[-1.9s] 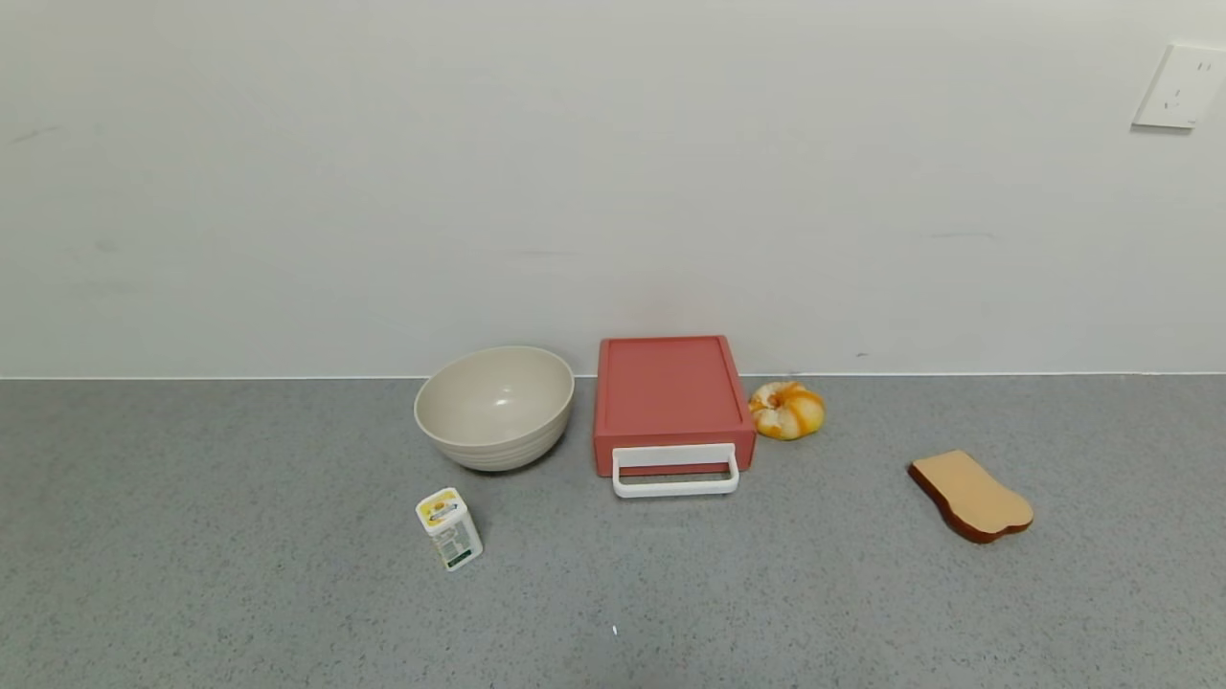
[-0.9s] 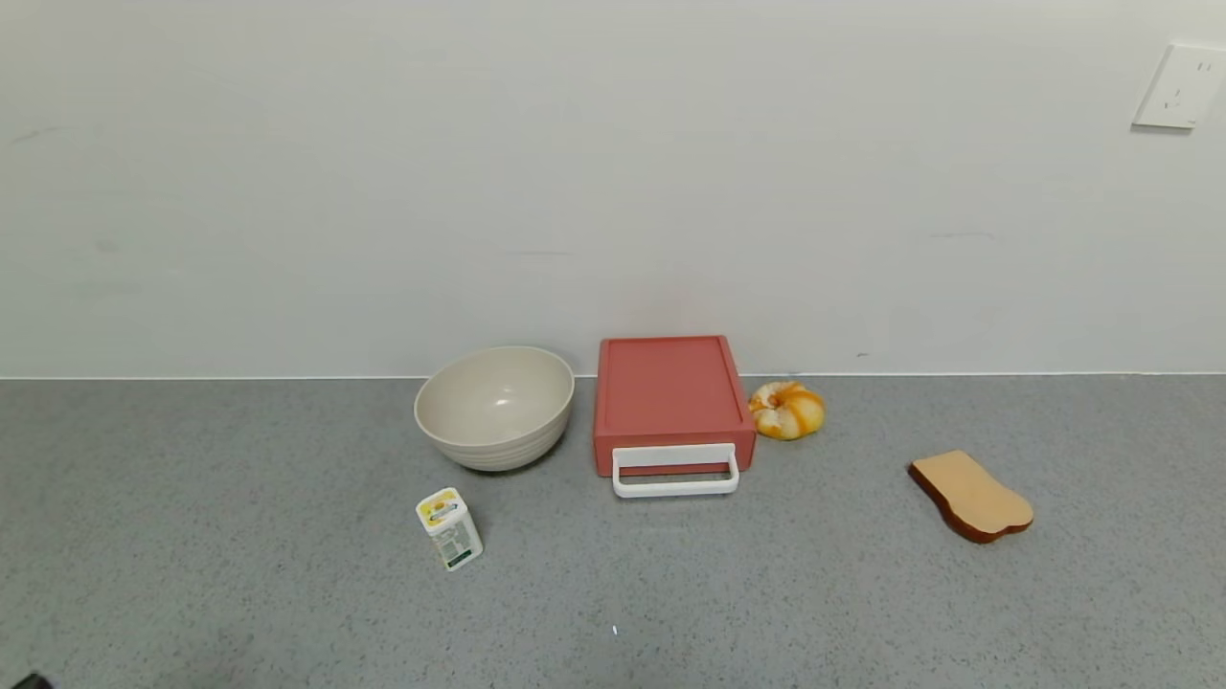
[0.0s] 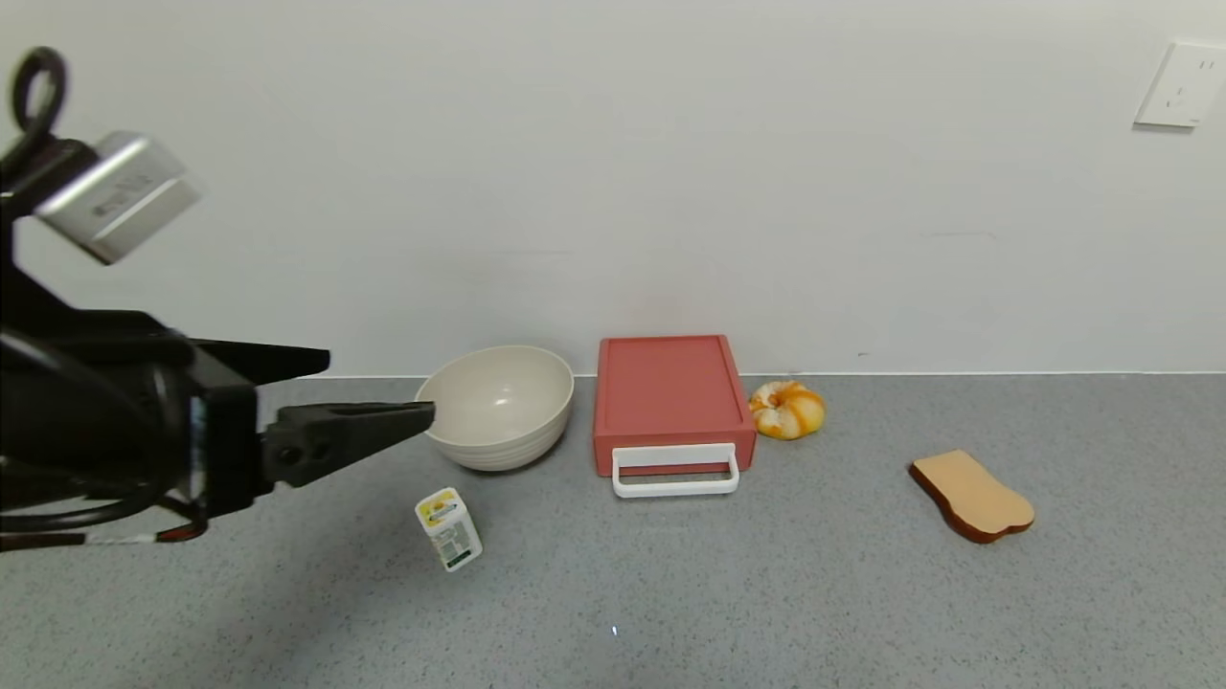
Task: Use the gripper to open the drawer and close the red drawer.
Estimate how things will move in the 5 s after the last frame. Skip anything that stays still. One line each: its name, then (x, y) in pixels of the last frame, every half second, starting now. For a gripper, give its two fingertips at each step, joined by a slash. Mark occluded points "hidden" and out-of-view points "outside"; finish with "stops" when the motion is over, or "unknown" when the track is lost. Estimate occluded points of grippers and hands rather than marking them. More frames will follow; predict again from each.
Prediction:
robot's left gripper: (344, 371)/(439, 423) (501, 392)/(581, 444) (546, 424)/(581, 447) (575, 436)/(578, 440) (613, 448)/(616, 452) (653, 462)/(656, 466) (683, 487)/(685, 491) (710, 492)/(712, 496) (716, 478)/(720, 480) (710, 471)/(714, 473) (705, 468)/(709, 469)

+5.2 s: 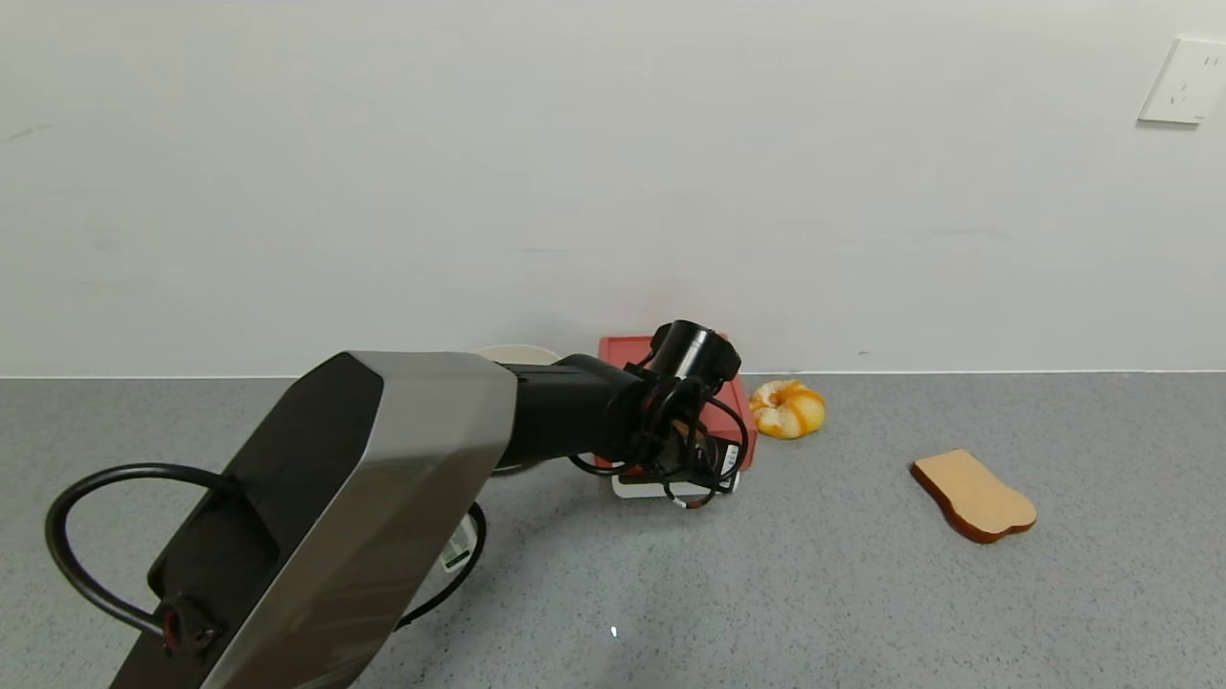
red drawer with white handle: (672, 419) (672, 422) (672, 425) (674, 437) (676, 452) (678, 466) (680, 480) (682, 497) (685, 515) (686, 525) (686, 526)
robot's left gripper: (705, 470)/(710, 472) (709, 478)/(713, 479) (704, 490)/(708, 491) (706, 505)/(710, 506) (700, 520)/(705, 521) (708, 546)/(713, 546) (711, 564)/(716, 565) (718, 591)/(723, 591) (724, 611)/(729, 611) (717, 620)/(722, 620) (709, 580)/(715, 580)

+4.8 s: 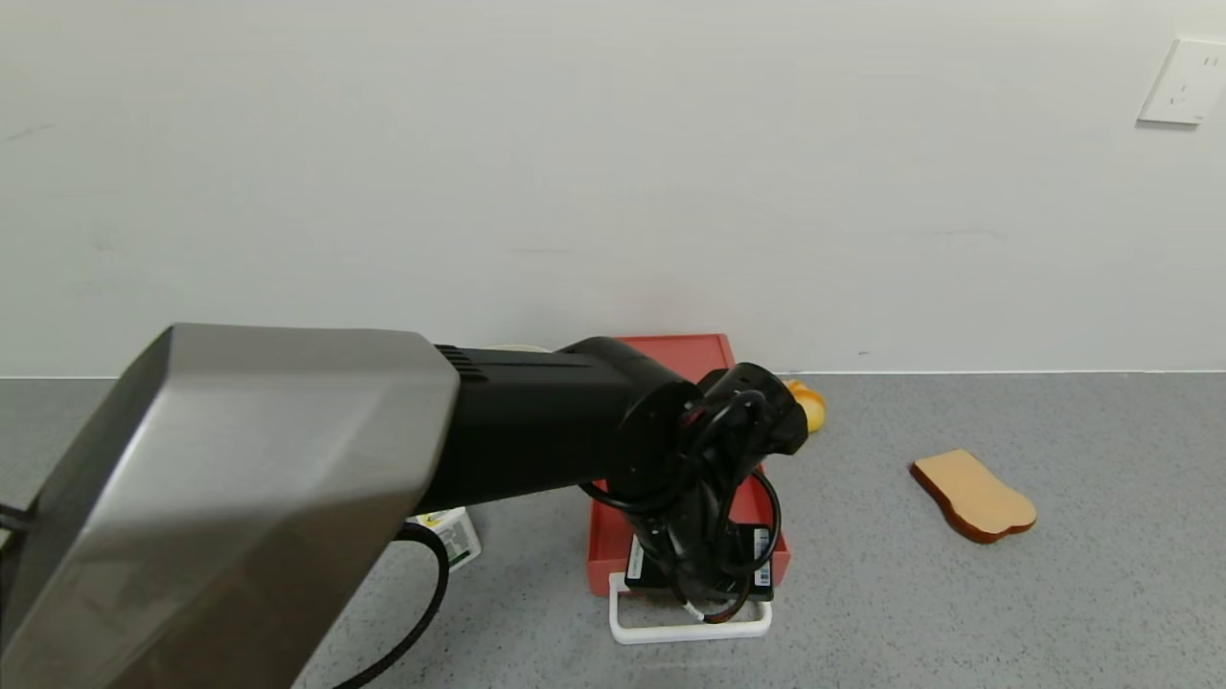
robot's left gripper: (715, 603)/(721, 603) (690, 525)/(696, 525) (628, 450)/(634, 451) (552, 424)/(557, 426) (486, 439)/(490, 443) (478, 439)/(482, 442) (476, 439)/(480, 442) (474, 424)/(479, 425) (494, 466)/(501, 466) (582, 518)/(588, 518) (630, 568)/(637, 569)

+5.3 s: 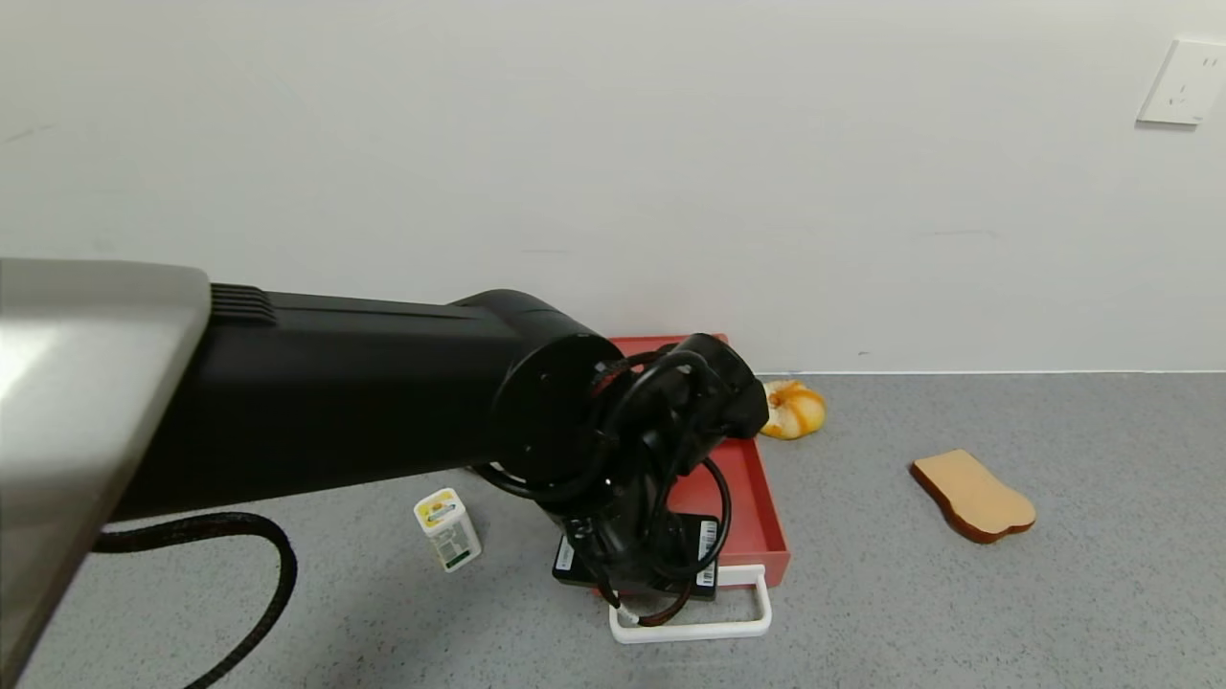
red drawer with white handle: (686, 526) (686, 526) (686, 526) (686, 526) (686, 526) (687, 524) (687, 513) (683, 496) (681, 477) (679, 458) (676, 439)
robot's left gripper: (654, 590)/(661, 591) (682, 600)/(688, 601) (683, 606)/(689, 607) (679, 608)/(685, 608) (687, 598)/(693, 598) (686, 583)/(691, 583) (685, 566)/(690, 566) (680, 551)/(685, 551) (680, 531)/(685, 531) (676, 501)/(680, 502) (674, 482)/(679, 482)

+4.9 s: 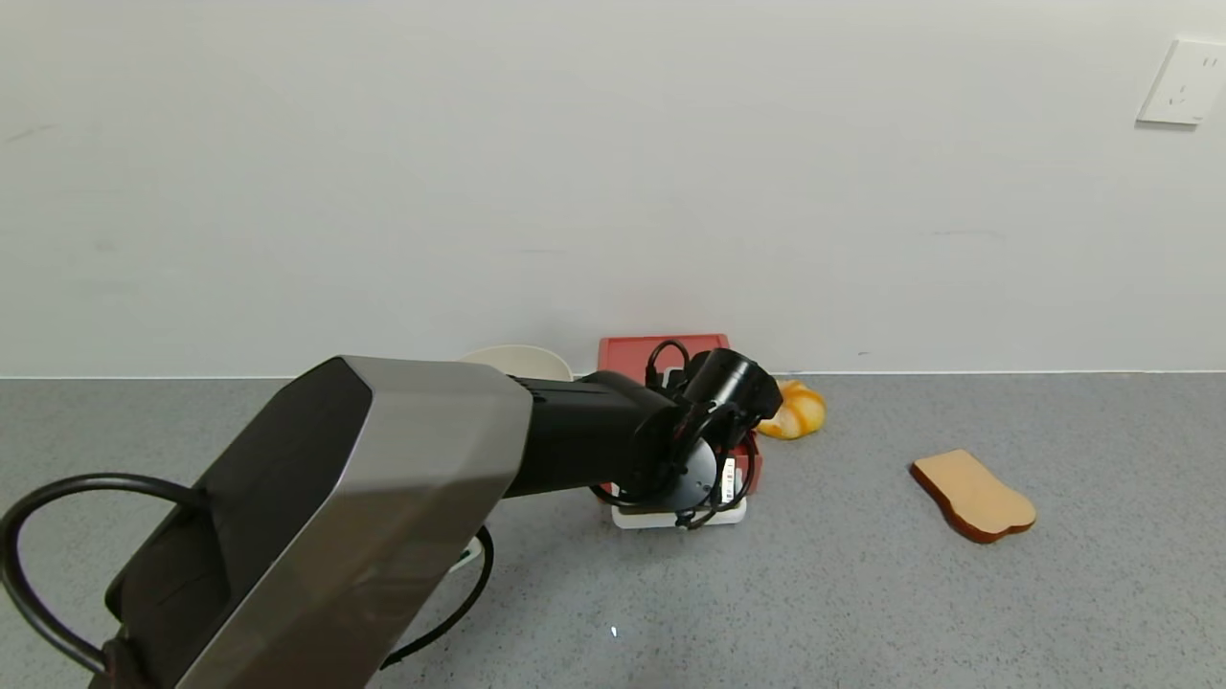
robot's left gripper: (676, 483)/(680, 483) (673, 466)/(677, 467) (669, 461)/(673, 461) (669, 449)/(673, 449) (663, 465)/(667, 466) (663, 468)/(667, 468) (634, 452)/(685, 460) (599, 436)/(680, 452) (550, 400)/(642, 425) (478, 379)/(570, 420) (349, 390)/(452, 438)

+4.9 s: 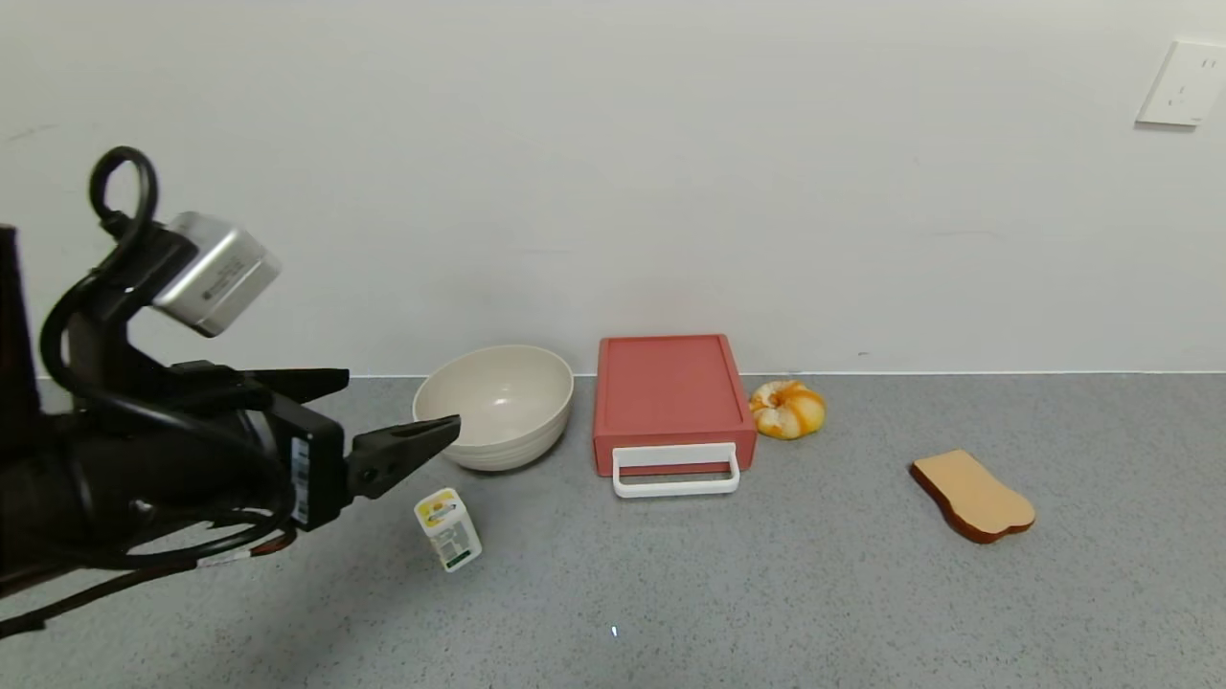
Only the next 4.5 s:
robot's left gripper: (367, 387)/(468, 434) (211, 432)/(333, 482) outside/(131, 562) outside/(1, 628) outside outside outside outside outside outside

